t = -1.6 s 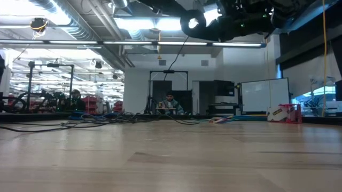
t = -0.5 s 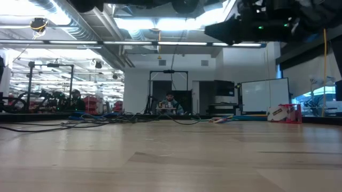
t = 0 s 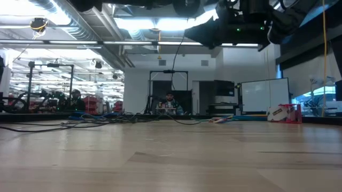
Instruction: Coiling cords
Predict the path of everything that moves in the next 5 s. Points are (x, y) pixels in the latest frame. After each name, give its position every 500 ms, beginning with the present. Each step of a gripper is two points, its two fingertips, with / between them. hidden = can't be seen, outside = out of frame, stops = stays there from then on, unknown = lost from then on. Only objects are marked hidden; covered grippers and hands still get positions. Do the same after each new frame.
black spool: (186, 4) (186, 5) (186, 5) (186, 4) (186, 4) (186, 5) (186, 4) (188, 4) (191, 2) (195, 1) (196, 0)
black cord: (174, 88) (173, 88) (173, 88) (173, 88) (173, 88) (176, 87) (183, 86) (189, 85) stops
robot's left gripper: outside outside outside outside outside outside (176, 3)/(177, 3) (178, 8)/(178, 8) (185, 6)/(185, 6) outside outside
robot's right gripper: (185, 32)/(185, 35) (184, 35)/(185, 37) (184, 38)/(185, 41) (176, 43)/(177, 48) (175, 43)/(175, 44) (170, 33)/(170, 33) (169, 34)/(169, 34) (180, 36)/(181, 35) outside outside outside

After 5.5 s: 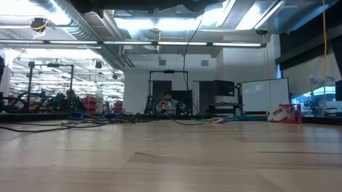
black spool: (194, 1) (208, 0) (210, 0) (210, 0) (206, 3) (200, 14) (198, 26) (196, 27) (196, 25) (195, 26) (196, 29)
black cord: (188, 86) (207, 81) (198, 83) (194, 84) (188, 86) (184, 89) (191, 91) (195, 91) (199, 91) (197, 91) (189, 90)
robot's left gripper: outside (179, 17)/(183, 17) (190, 21)/(194, 21) (190, 21)/(195, 21) (189, 27)/(189, 27) (178, 18)/(178, 18) outside (178, 37)/(181, 37) (187, 61)/(192, 63) (193, 63)/(194, 63) (180, 50)/(181, 50)
robot's right gripper: outside outside outside outside outside (202, 6)/(202, 6) (195, 18)/(195, 18) (196, 18)/(196, 18) (195, 17)/(195, 17) (195, 17)/(195, 17) (195, 20)/(195, 20)

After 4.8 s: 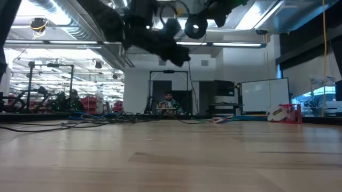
black spool: (196, 27) (197, 31) (195, 30) (191, 29) (191, 27) (191, 24) (189, 22) (186, 20) (185, 18) (184, 15) (183, 12)
black cord: (194, 91) (182, 89) (186, 89) (194, 90) (197, 91) (198, 91) (197, 91) (195, 91) (194, 90) stops
robot's left gripper: (189, 59)/(189, 59) (172, 34)/(172, 34) (182, 14)/(182, 14) (193, 27)/(193, 27) (180, 59)/(184, 60) (186, 60)/(190, 61) (185, 66)/(188, 67) (185, 66)/(188, 66) (189, 64)/(192, 66) (182, 61)/(185, 63) (180, 59)/(182, 61)
robot's right gripper: (195, 19)/(195, 19) (196, 24)/(196, 24) (194, 25)/(194, 24) (188, 22)/(188, 22) (192, 17)/(193, 17) (192, 16)/(192, 16) (191, 15)/(191, 15) (187, 13)/(187, 13) (184, 2)/(184, 2) stops

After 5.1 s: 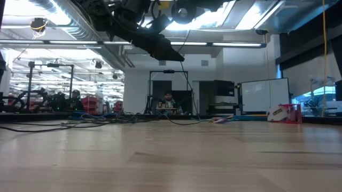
black spool: (183, 12) (184, 14) (191, 32) (186, 41) (180, 35) (176, 29) (175, 15) stops
black cord: (191, 89) (188, 87) (182, 88) (193, 87) (191, 87) (189, 87) (194, 87) stops
robot's left gripper: (181, 59)/(183, 60) (177, 55)/(177, 55) (166, 41)/(166, 41) (172, 26)/(172, 26) (181, 16)/(181, 15) (186, 19)/(187, 19) (186, 19)/(189, 17) (187, 19)/(189, 18) (187, 25)/(189, 25) (182, 29)/(184, 28) (182, 29)/(184, 28)
robot's right gripper: (185, 3)/(185, 3) (185, 6)/(185, 6) (189, 24)/(189, 24) (187, 35)/(187, 35) (179, 26)/(179, 26) (178, 22)/(178, 22) (178, 8)/(178, 8) (177, 5)/(177, 5) stops

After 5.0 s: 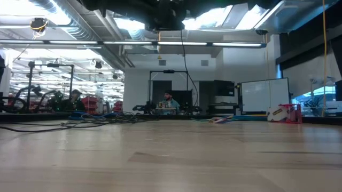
black spool: (174, 13) (174, 14) (174, 14) (174, 14) (174, 14) (174, 15) (174, 17) (174, 19) (175, 19) (175, 20) (174, 22)
black cord: (194, 87) (195, 87) (196, 87) (195, 87) (190, 87) (187, 87) (195, 86) (181, 87) (178, 87) (179, 87) (168, 87)
robot's left gripper: (182, 29)/(184, 28) (177, 27)/(180, 27) (179, 29)/(181, 28) (179, 29)/(182, 28) (181, 25)/(181, 25) (182, 23)/(183, 23) (161, 27)/(166, 26) (161, 34)/(166, 34) (168, 53)/(173, 54) (171, 57)/(174, 58) (163, 51)/(163, 51)
robot's right gripper: (177, 5)/(177, 5) (177, 7)/(177, 7) (177, 7)/(177, 7) (177, 7)/(177, 7) (177, 7)/(177, 7) (176, 8)/(177, 8) (177, 10)/(177, 10) (177, 11)/(177, 11) (177, 11)/(177, 11) (177, 12)/(177, 12) (176, 15)/(177, 15)

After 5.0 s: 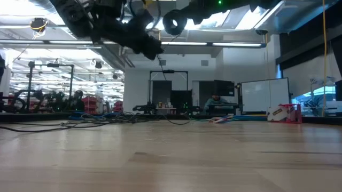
black spool: (174, 22) (176, 28) (175, 31) (176, 34) (177, 37) (176, 46) (169, 82) (163, 111) stops
black cord: (168, 87) (173, 87) (181, 89) (181, 90) (180, 91) (179, 94) (172, 108) (167, 119) stops
robot's left gripper: (163, 51)/(163, 51) (158, 22)/(158, 22) (171, 3)/(171, 3) (184, 15)/(184, 15) (167, 12)/(167, 12) (167, 13)/(167, 13) (163, 29)/(164, 29) (159, 46)/(159, 46) (153, 56)/(159, 57) (154, 54)/(159, 55) (145, 61)/(150, 64)
robot's right gripper: (176, 15)/(177, 15) (178, 21)/(178, 21) (176, 23)/(176, 23) (177, 25)/(177, 24) (177, 26)/(177, 26) (177, 31)/(178, 30) (181, 12)/(182, 12) (182, 25)/(182, 24) (184, 66)/(184, 66) (181, 71)/(181, 70) (185, 75)/(187, 73)

